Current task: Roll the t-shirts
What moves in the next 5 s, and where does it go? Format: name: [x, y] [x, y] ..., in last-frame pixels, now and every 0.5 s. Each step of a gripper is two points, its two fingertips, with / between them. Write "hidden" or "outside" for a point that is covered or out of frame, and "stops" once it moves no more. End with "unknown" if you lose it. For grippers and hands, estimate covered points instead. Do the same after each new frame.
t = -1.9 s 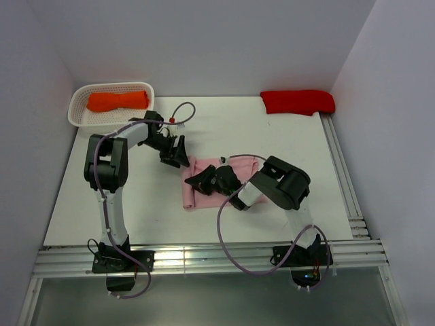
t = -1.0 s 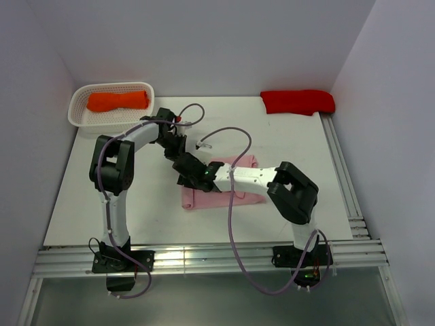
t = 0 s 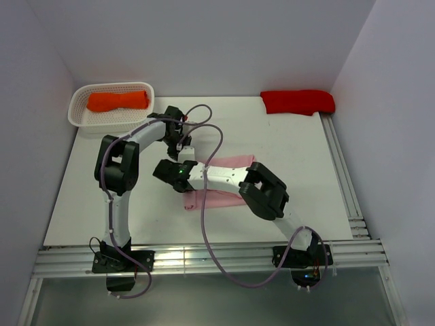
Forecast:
pink t-shirt: [222, 182] [225, 183] [224, 183] [218, 182] [218, 184] [218, 184] [218, 184] [219, 184] [219, 184] [217, 183] [211, 183]
robot's left gripper: [186, 165]/[187, 165] [184, 156]/[195, 158] [176, 165]/[185, 164] [184, 166]/[187, 165] [188, 166]/[189, 166] [188, 166]/[189, 166] [188, 165]/[189, 165] [187, 165]/[190, 165] [184, 161]/[194, 163] [176, 152]/[186, 153] [179, 167]/[187, 167]
robot's right gripper: [185, 184]/[194, 184] [190, 188]/[193, 188] [192, 185]/[193, 186] [186, 184]/[187, 186] [181, 184]/[191, 188] [181, 180]/[193, 182] [177, 177]/[188, 178] [179, 181]/[190, 181] [189, 184]/[191, 184] [187, 182]/[189, 183] [182, 181]/[183, 182]

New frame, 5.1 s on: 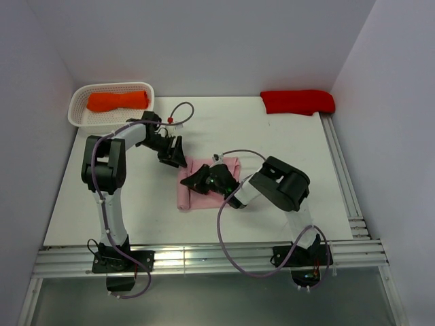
robot's right gripper: [182, 181]/[183, 182] [178, 181]/[184, 185] [178, 187]/[189, 189] [171, 177]/[182, 177] [173, 180]/[184, 180] [178, 186]/[189, 185] [184, 187]/[186, 187] [181, 182]/[182, 183] [178, 183]/[182, 186] [176, 190]/[186, 193] [174, 185]/[187, 186]

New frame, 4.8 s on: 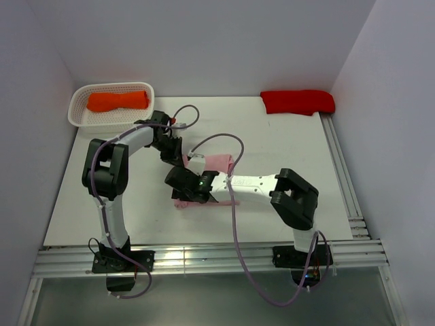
robot's left gripper: [183, 167]/[183, 167] [183, 166]/[183, 166] [183, 166]/[183, 166] [180, 165]/[187, 166] [178, 154]/[188, 155] [178, 168]/[187, 168] [187, 167]/[189, 167] stops
robot's right gripper: [176, 192]/[189, 194] [164, 174]/[176, 174] [173, 181]/[185, 180] [181, 185]/[186, 184] [184, 186]/[186, 186] [183, 184]/[184, 185] [183, 186]/[185, 188] [181, 189]/[189, 194] [180, 192]/[192, 194] [169, 174]/[181, 174] [178, 181]/[189, 181]

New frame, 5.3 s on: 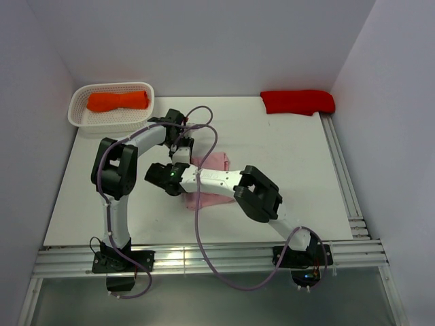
pink t-shirt: [209, 181] [209, 180] [209, 180] [211, 180] [204, 179] [196, 180] stops
robot's left gripper: [187, 167]/[190, 167] [188, 166]/[190, 167] [188, 166]/[191, 167] [185, 166]/[194, 167] [181, 152]/[191, 154] [177, 167]/[186, 167] [179, 168]/[181, 168] stops
robot's right gripper: [180, 184]/[191, 184] [182, 184]/[193, 184] [183, 184]/[194, 182] [190, 186]/[198, 185] [189, 184]/[194, 185] [178, 184]/[181, 186] [178, 183]/[183, 188] [182, 196]/[186, 199] [180, 191]/[187, 193] [169, 177]/[177, 177] [176, 181]/[186, 181]

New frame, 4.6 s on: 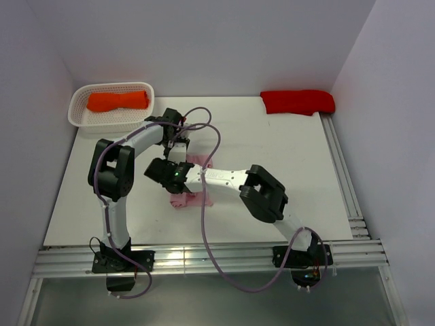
robot's left gripper: [180, 166]/[183, 167] [181, 165]/[183, 166] [179, 165]/[185, 166] [179, 155]/[190, 158] [174, 164]/[183, 164] [183, 166]/[185, 166] [184, 166]/[184, 166] [184, 166]/[185, 166] [184, 165]/[186, 166] [182, 165]/[188, 166] [180, 156]/[192, 158]
robot's right gripper: [171, 179]/[179, 179] [177, 182]/[187, 182] [175, 184]/[186, 184] [181, 184]/[184, 185] [183, 184]/[185, 185] [182, 184]/[185, 187] [180, 185]/[190, 188] [173, 177]/[184, 178] [176, 180]/[187, 181] [179, 182]/[185, 182] [182, 183]/[184, 183]

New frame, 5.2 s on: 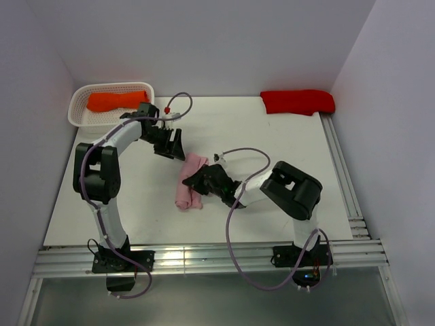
robot's left gripper: [175, 158]/[185, 159] [179, 166]/[187, 166] [186, 167]/[186, 167] [186, 167]/[187, 167] [186, 166]/[187, 166] [183, 163]/[190, 166] [174, 157]/[185, 160] [183, 175]/[191, 174] [190, 177]/[197, 176] [195, 177]/[200, 176] [198, 172]/[199, 172]
robot's right gripper: [184, 182]/[185, 183] [185, 186]/[185, 188] [183, 184]/[188, 188] [179, 184]/[190, 186] [178, 177]/[188, 178] [187, 180]/[188, 180] [194, 181]/[195, 182] [195, 183]/[195, 183] [197, 184]/[197, 184] [199, 185]/[199, 185] [199, 183]/[207, 188]

